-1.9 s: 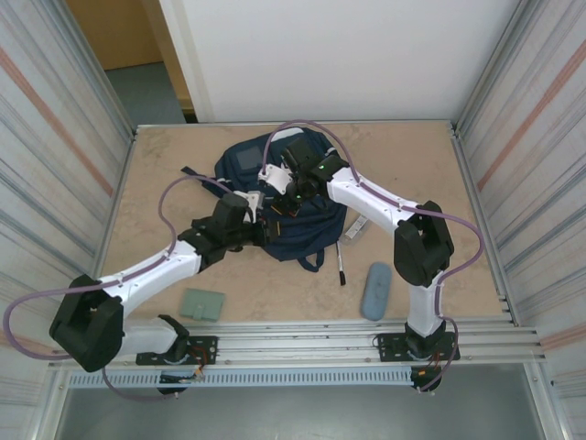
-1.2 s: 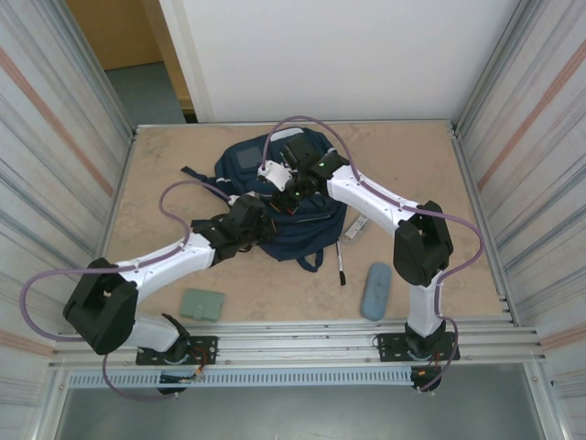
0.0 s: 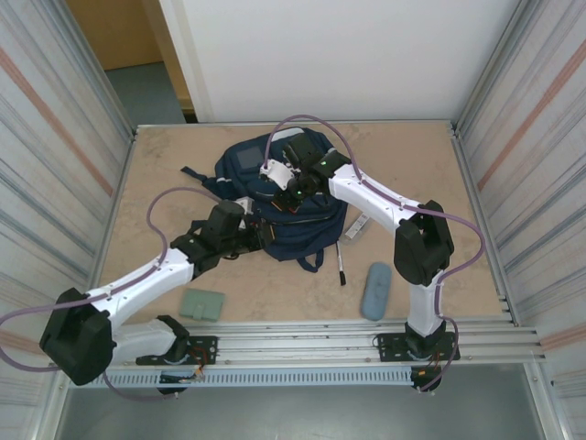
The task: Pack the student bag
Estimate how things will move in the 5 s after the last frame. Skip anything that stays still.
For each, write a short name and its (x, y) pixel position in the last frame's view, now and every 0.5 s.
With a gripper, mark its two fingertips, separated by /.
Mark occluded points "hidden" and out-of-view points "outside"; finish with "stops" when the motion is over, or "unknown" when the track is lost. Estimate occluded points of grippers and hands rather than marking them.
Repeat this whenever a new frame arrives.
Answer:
left gripper: (272, 228)/(273, 236) (273, 223)/(275, 228) (266, 223)/(268, 227) (249, 218)/(252, 223) (262, 221)/(263, 225) (258, 220)/(259, 225) (254, 219)/(254, 223) (246, 213)/(246, 217) (235, 202)/(235, 206) (230, 197)/(230, 201) (257, 214)/(252, 220)
right gripper: (279, 206)/(285, 209) (279, 208)/(285, 211) (279, 209)/(285, 212) (279, 209)/(285, 212) (279, 209)/(285, 212) (279, 209)/(285, 212) (279, 209)/(285, 212) (279, 210)/(284, 213) (277, 213)/(282, 216) (282, 217)/(287, 218) (315, 225)/(318, 219)

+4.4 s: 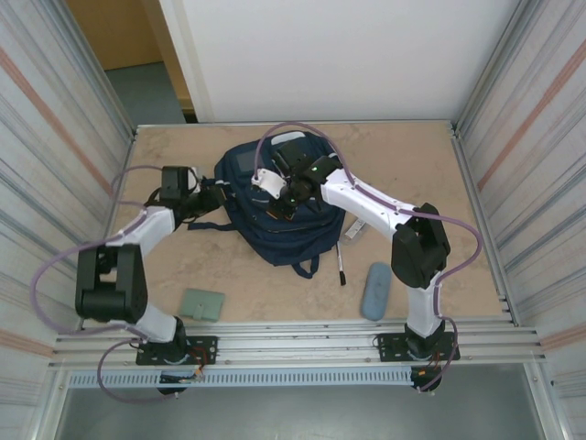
navy blue backpack: (283, 195) (284, 195) (284, 195) (284, 194) (281, 189) (281, 189) (280, 188) (278, 184) (277, 181) (278, 182) (279, 201)
left gripper: (225, 193)/(226, 197) (251, 211)/(247, 216) (278, 228)/(269, 235) (294, 238)/(282, 246) (277, 220)/(269, 226) (287, 220)/(279, 226) (289, 221)/(282, 226) (287, 217)/(281, 222) (283, 209)/(278, 214) (279, 195)/(274, 200) (277, 202)/(271, 207)
right gripper: (276, 215)/(281, 218) (308, 223)/(312, 218) (341, 231)/(343, 219) (364, 242)/(366, 223) (353, 264)/(355, 245) (359, 271)/(368, 252) (360, 269)/(378, 268) (359, 269)/(383, 276) (357, 272)/(387, 280) (352, 287)/(392, 293) (349, 287)/(383, 293)

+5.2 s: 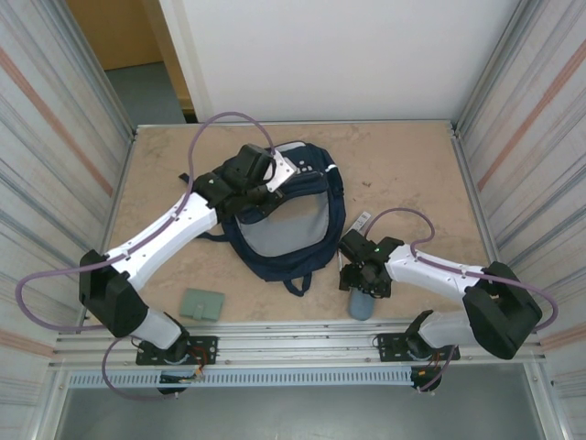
navy blue backpack: (279, 209) (278, 209) (278, 210) (276, 210) (273, 204) (270, 204) (268, 204) (262, 200) (257, 198) (252, 198) (251, 198)
blue glasses case: (364, 290) (349, 275) (333, 260) (302, 229) hidden hidden hidden hidden hidden hidden hidden
left gripper: (276, 205)/(270, 210) (271, 205)/(266, 209) (267, 204)/(262, 208) (270, 201)/(265, 206) (272, 196)/(267, 200) (272, 194)/(267, 199) (269, 194)/(264, 198) (265, 190)/(260, 194) (262, 189)/(256, 193) stops
right gripper: (348, 287)/(379, 293) (333, 271)/(362, 278) (317, 255)/(345, 263) (304, 236)/(297, 221) (296, 221)/(288, 202) (294, 224)/(287, 203) (281, 217)/(274, 196) (283, 201)/(278, 184) (279, 198)/(276, 181) (272, 202)/(271, 184) (279, 200)/(279, 184)

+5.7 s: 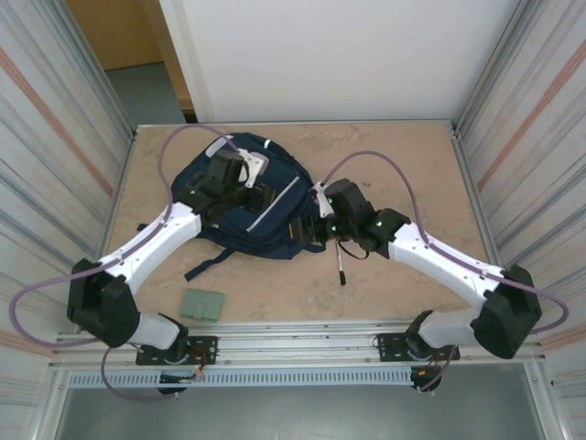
green wallet: (202, 304) (202, 304) (202, 306) (216, 299) (240, 284) (260, 274) (257, 277) (253, 279) (248, 279) (246, 277) (244, 276)
left gripper: (275, 195)/(266, 213) (218, 220)/(222, 236) (193, 252)/(192, 274) (207, 259)/(199, 286) (231, 254)/(222, 278) (248, 253)/(236, 277) (247, 268)/(231, 293) (247, 274)/(232, 297) (245, 273)/(230, 296) (243, 272)/(228, 295) (242, 270)/(225, 293)
right gripper: (292, 240)/(291, 224) (243, 297)/(234, 285) (220, 309)/(210, 299) (231, 297)/(223, 287) (254, 282)/(248, 270) (272, 274)/(267, 260) (272, 284)/(264, 270) (264, 298)/(256, 285) (258, 304)/(250, 290) (256, 298)/(249, 284) (254, 292)/(247, 278)

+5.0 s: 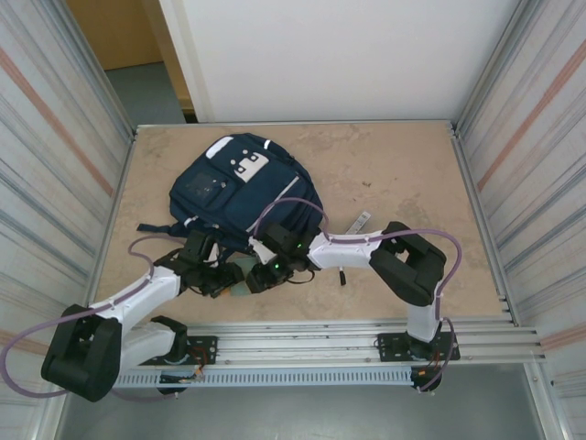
navy blue backpack: (247, 197) (247, 197) (247, 196) (247, 196) (247, 196) (247, 196) (247, 196) (247, 196) (246, 197) (246, 196) (259, 201)
green wallet: (244, 276) (245, 270) (249, 274) (249, 275) (249, 275) (252, 273) (270, 255) (338, 201) (367, 206) (354, 217) (314, 228)
left gripper: (242, 270)/(225, 293) (241, 266)/(229, 286) (242, 273)/(231, 292) (241, 274)/(231, 293) (241, 274)/(231, 294) (243, 271)/(234, 289) (247, 250)/(242, 269) (279, 217)/(276, 232) (299, 216)/(290, 225) (293, 212)/(287, 217) (288, 196)/(282, 199)
right gripper: (254, 292)/(247, 278) (255, 277)/(249, 261) (254, 272)/(250, 258) (254, 273)/(250, 260) (255, 275)/(252, 261) (260, 276)/(257, 262) (277, 258)/(277, 248) (343, 206)/(346, 197) (371, 212)/(375, 203) (359, 221)/(362, 213) (316, 228)/(317, 219)

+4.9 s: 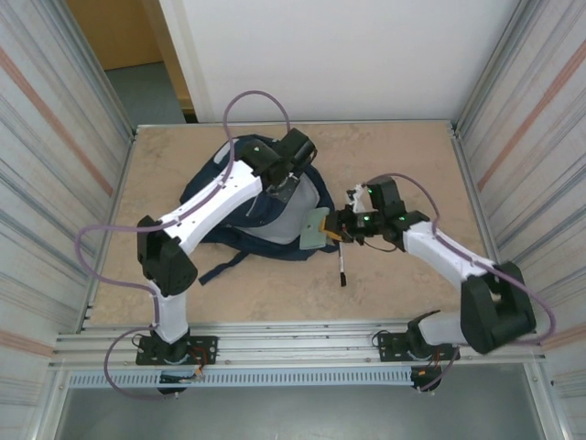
navy blue backpack: (257, 199) (268, 208) (269, 210) (269, 210) (268, 210) (268, 209) (268, 209) (268, 209) stops
green wallet: (314, 228) hidden hidden (278, 226) (279, 226) (279, 226) (280, 226) hidden hidden hidden hidden
left gripper: (287, 196)/(281, 200) (289, 193)/(283, 197) (284, 192)/(280, 196) (278, 191)/(274, 196) (275, 191)/(272, 196) (275, 191)/(272, 197) (274, 192)/(272, 197) (275, 192)/(273, 198) (275, 193)/(274, 199) (276, 194)/(275, 200) (271, 197)/(270, 203)
right gripper: (320, 230)/(322, 221) (297, 219)/(294, 210) (296, 220)/(288, 208) (300, 224)/(288, 208) (299, 226)/(287, 210) (293, 227)/(286, 213) (288, 228)/(286, 216) (287, 222)/(286, 209) (287, 213)/(286, 201) (287, 205)/(287, 192) (287, 202)/(288, 188)

